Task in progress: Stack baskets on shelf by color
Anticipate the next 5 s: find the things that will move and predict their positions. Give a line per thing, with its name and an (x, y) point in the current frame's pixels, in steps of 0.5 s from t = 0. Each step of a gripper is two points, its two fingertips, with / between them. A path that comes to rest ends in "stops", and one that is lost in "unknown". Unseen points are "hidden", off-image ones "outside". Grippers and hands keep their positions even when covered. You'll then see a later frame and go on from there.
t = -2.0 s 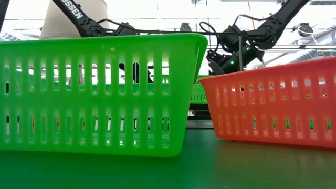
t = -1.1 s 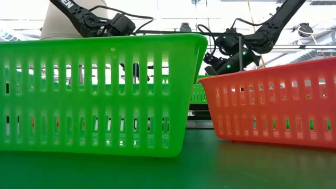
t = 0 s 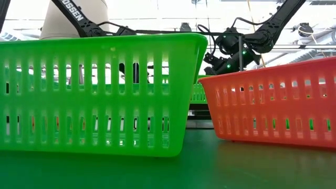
robot's left gripper: (153, 88)/(153, 88) (151, 92)/(151, 93) (153, 92)/(153, 92) (150, 91)/(150, 91) (147, 79)/(147, 79) (150, 80)/(150, 80) (152, 94)/(152, 94) (154, 92)/(154, 92) stops
robot's right gripper: (201, 89)/(201, 89) (201, 89)/(201, 89) (202, 90)/(202, 90) (202, 90)/(202, 90) (211, 83)/(211, 83) (209, 83)/(209, 83) (206, 87)/(206, 87) (206, 88)/(206, 88) (206, 88)/(206, 88) (206, 88)/(206, 88) (208, 82)/(208, 82)

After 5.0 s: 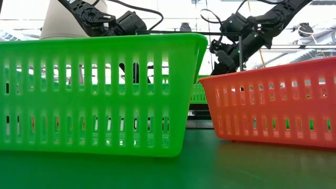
green plastic basket: (293, 114) (293, 114) (293, 114) (293, 114) (293, 114) (293, 114) (293, 114) (293, 114) (293, 114) (292, 111) (270, 77)
robot's left gripper: (155, 91)/(155, 91) (151, 92)/(151, 92) (148, 81)/(148, 81) (148, 82)/(148, 82) (141, 87)/(141, 87) (126, 80)/(126, 80) (121, 68)/(121, 68) (115, 71)/(115, 71) (116, 69)/(116, 69) (118, 68)/(118, 68) (124, 64)/(124, 64)
robot's right gripper: (208, 82)/(208, 82) (212, 84)/(212, 84) (212, 90)/(212, 90) (207, 88)/(207, 88) (216, 89)/(216, 89) (228, 85)/(228, 85) (272, 71)/(270, 72) (322, 81)/(312, 86) outside/(328, 90) (328, 99)/(327, 99) (282, 61)/(282, 61)

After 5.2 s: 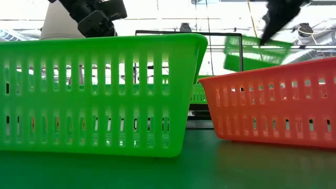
green plastic basket: (256, 55) (222, 54) (195, 52) (192, 45) (195, 51) (194, 53) (194, 66) (195, 74) (195, 82) (195, 87) (195, 87)
robot's right gripper: (261, 44)/(261, 44) (220, 40)/(220, 40) (205, 41)/(204, 41) (204, 34)/(203, 34) (205, 41)/(205, 42) (203, 43)/(203, 43) (204, 42)/(201, 44) (211, 45)/(210, 46) (211, 51)/(210, 52) (217, 49)/(216, 51) (237, 76)/(235, 77)

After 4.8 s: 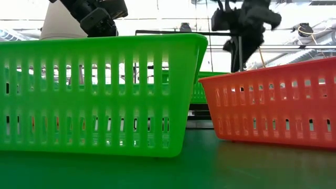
black plastic basket: hidden hidden hidden hidden hidden hidden hidden hidden (26, 69) (85, 18) (143, 20)
robot's left gripper: (128, 60)/(128, 60) (129, 60)/(129, 60) (121, 61)/(120, 60) (49, 29)/(48, 27) outside outside outside outside (15, 40)/(15, 40) outside (141, 4)/(141, 4)
robot's right gripper: (237, 67)/(235, 68) (235, 78)/(233, 79) (238, 78)/(236, 79) (251, 55)/(250, 55) (247, 39)/(247, 40) (251, 53)/(250, 54) (245, 49)/(244, 50) (243, 48)/(243, 49) (243, 48)/(243, 49) (241, 44)/(240, 45) (245, 30)/(244, 31)

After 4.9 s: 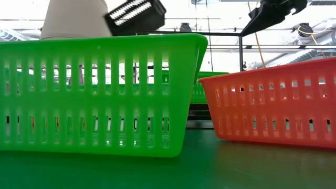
black plastic basket: (135, 17) (175, 34) (175, 63) hidden hidden hidden hidden hidden hidden hidden hidden
robot's left gripper: (132, 1)/(132, 1) (166, 23)/(166, 23) (169, 48)/(169, 48) (171, 54)/(171, 54) (171, 61)/(171, 61) (173, 62)/(173, 60) (170, 55)/(170, 55) (157, 59)/(157, 59) (136, 63)/(136, 63) (134, 86)/(134, 86) (145, 90)/(145, 90)
robot's right gripper: (244, 32)/(242, 33) (250, 32)/(248, 33) (250, 32)/(248, 33) (250, 32)/(248, 33) (251, 33)/(249, 33) (251, 33)/(249, 34) (253, 44)/(251, 45) (253, 49)/(252, 50) (253, 45)/(251, 46) (242, 32)/(240, 33) (234, 27)/(233, 28)

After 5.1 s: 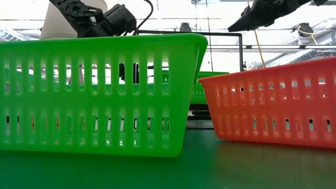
robot's left gripper: (147, 89)/(147, 89) (153, 97)/(153, 97) (142, 77)/(142, 77) (135, 72)/(135, 72) (134, 71)/(134, 71) (133, 72)/(133, 72) (133, 72)/(133, 72) (124, 79)/(124, 79) (71, 100)/(71, 100) (46, 117)/(46, 117) (59, 104)/(58, 104)
robot's right gripper: (233, 26)/(231, 27) (224, 40)/(223, 40) (219, 71)/(219, 71) (211, 79)/(211, 79) (208, 75)/(208, 75) (215, 87)/(215, 87) (210, 89)/(210, 89) (225, 77)/(225, 77) (228, 69)/(228, 69) (227, 79)/(227, 79) (232, 78)/(232, 78)

